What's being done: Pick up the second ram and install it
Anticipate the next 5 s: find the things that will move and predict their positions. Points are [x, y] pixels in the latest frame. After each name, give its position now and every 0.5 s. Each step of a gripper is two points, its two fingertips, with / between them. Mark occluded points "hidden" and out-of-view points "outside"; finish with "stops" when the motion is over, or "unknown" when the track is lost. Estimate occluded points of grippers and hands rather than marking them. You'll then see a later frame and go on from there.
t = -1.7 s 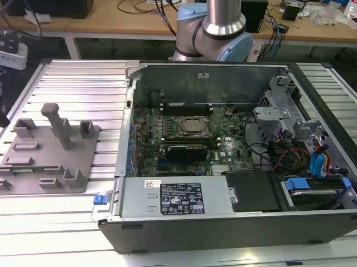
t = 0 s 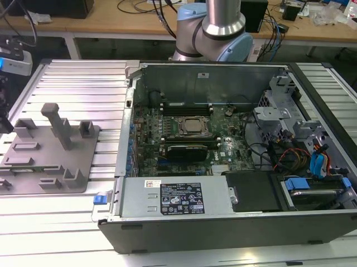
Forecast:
gripper: [9, 139]/[9, 139] [11, 143]/[11, 143] [13, 146]/[13, 146] [14, 148]/[14, 148] [16, 151]/[16, 151] [18, 155]/[18, 155] [20, 159]/[20, 159] [20, 162]/[20, 162] [20, 163]/[20, 163] [21, 165]/[21, 165] [21, 167]/[21, 167]

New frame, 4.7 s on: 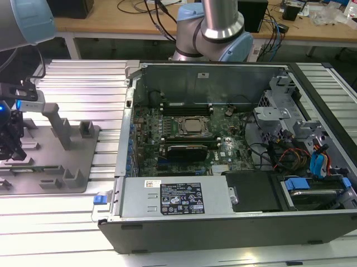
gripper: [21, 166]/[21, 166] [21, 168]/[21, 168] [22, 170]/[22, 170] [24, 166]/[20, 173] [24, 169]/[22, 176] [25, 171]/[22, 178] [25, 171]/[22, 178] [25, 171]/[22, 178] [24, 173]/[23, 176] [24, 173]/[22, 177] [23, 176]/[23, 176]

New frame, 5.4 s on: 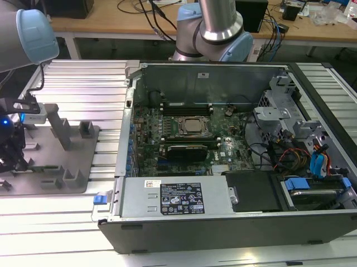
green RAM stick: [28, 169] [27, 168] [25, 166] [22, 162] [18, 156] [15, 151] [11, 145] [8, 141] [6, 138] [5, 135] [4, 133]
gripper: [23, 176]/[23, 176] [22, 174]/[22, 174] [19, 171]/[19, 171] [16, 167]/[16, 167] [10, 160]/[10, 160] [6, 156]/[6, 156] [1, 150]/[1, 150] outside outside outside outside

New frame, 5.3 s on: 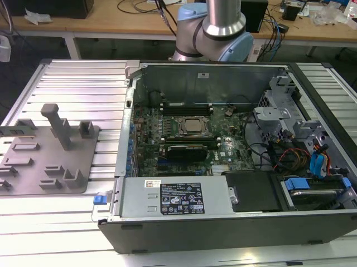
green RAM stick: [3, 131] [3, 127] [2, 123] [2, 117] [2, 111] [1, 105] [1, 101] [1, 100] [2, 100] [3, 100] [13, 100]
gripper: outside outside outside outside outside outside outside outside outside outside [4, 107]/[4, 107]

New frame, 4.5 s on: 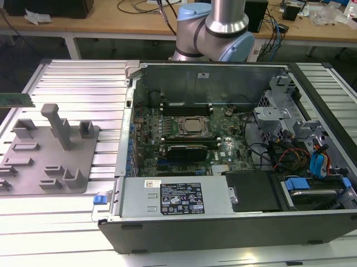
green RAM stick: [3, 100] [13, 100] [24, 100] [37, 100] [51, 100] [68, 100] [85, 100] [103, 100] [121, 100] [138, 100] [156, 100]
gripper: outside [4, 107]/[4, 107] [21, 107]/[21, 107] [32, 107]/[32, 107] [48, 106]/[48, 106] [64, 106]/[64, 106] [79, 106]/[79, 106] [94, 106]/[94, 106] [109, 106]/[109, 106] [136, 106]/[136, 106] [153, 106]/[153, 106]

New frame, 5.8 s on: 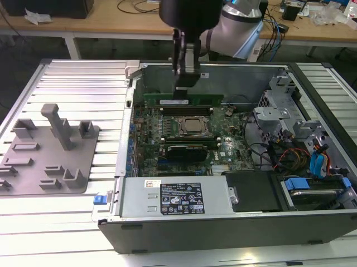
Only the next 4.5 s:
green RAM stick: [184, 101] [194, 101] [205, 101] [207, 105] [206, 106] [205, 105] [204, 104] [203, 104] [202, 106] [202, 107]
gripper: [179, 106]/[179, 106] [199, 106]/[199, 106] [201, 106]/[201, 106] [200, 109]/[200, 109] [200, 111]/[200, 111] [199, 109]/[199, 109] [198, 109]/[198, 109] [197, 109]/[197, 109] [197, 111]/[197, 111] [196, 112]/[196, 112]

